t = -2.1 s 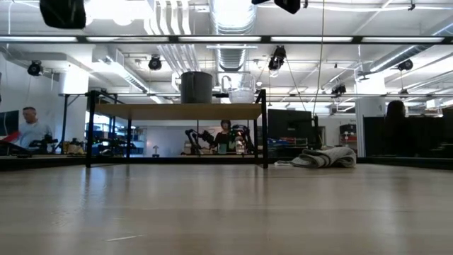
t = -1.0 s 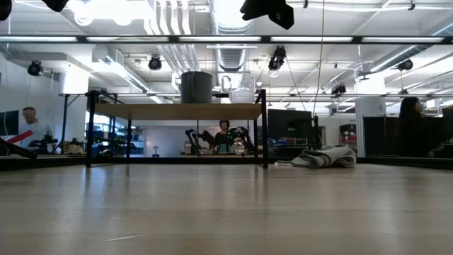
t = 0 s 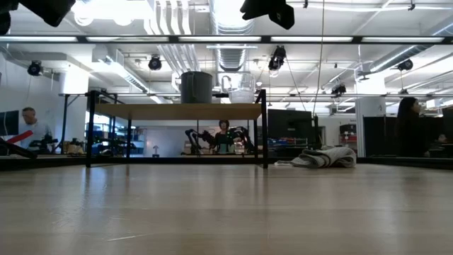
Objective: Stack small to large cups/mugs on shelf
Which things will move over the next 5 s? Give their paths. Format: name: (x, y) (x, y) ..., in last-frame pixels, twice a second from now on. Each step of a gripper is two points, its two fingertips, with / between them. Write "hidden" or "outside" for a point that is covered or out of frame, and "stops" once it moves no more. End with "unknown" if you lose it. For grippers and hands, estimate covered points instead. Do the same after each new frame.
tall dark cup: hidden hidden hidden hidden (1, 71) (104, 25) (134, 50) (139, 74) (142, 79) (145, 80) (148, 81)
robot's left gripper: outside outside outside outside outside outside (132, 28)/(132, 28) (134, 51)/(134, 51) (143, 63)/(143, 63) (141, 56)/(141, 56) (142, 59)/(142, 58)
robot's right gripper: (242, 12)/(244, 17) (242, 12)/(244, 16) (242, 11)/(243, 16) (242, 11)/(243, 16) (242, 11)/(243, 16) (240, 9)/(242, 14) (239, 4)/(241, 10) stops

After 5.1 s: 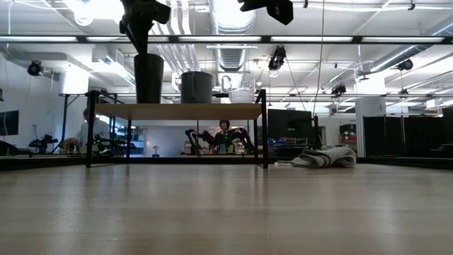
robot's left gripper: (141, 57)/(142, 56) (141, 49)/(142, 48) outside outside outside outside outside outside outside outside outside
robot's right gripper: (240, 3)/(241, 9) (240, 3)/(241, 9) outside outside outside outside outside outside outside outside outside

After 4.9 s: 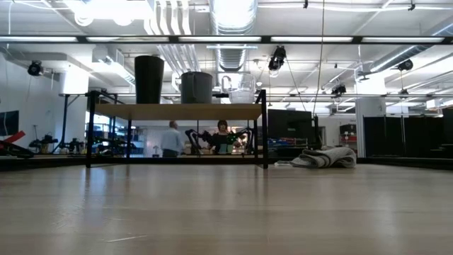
robot's left gripper: outside outside outside (101, 21)/(101, 21) (106, 44)/(106, 44) (107, 56)/(107, 56) stops
robot's right gripper: outside outside (349, 3)/(349, 3) (361, 21)/(361, 21) (361, 38)/(361, 38) (357, 52)/(357, 52) (355, 62)/(355, 62) stops

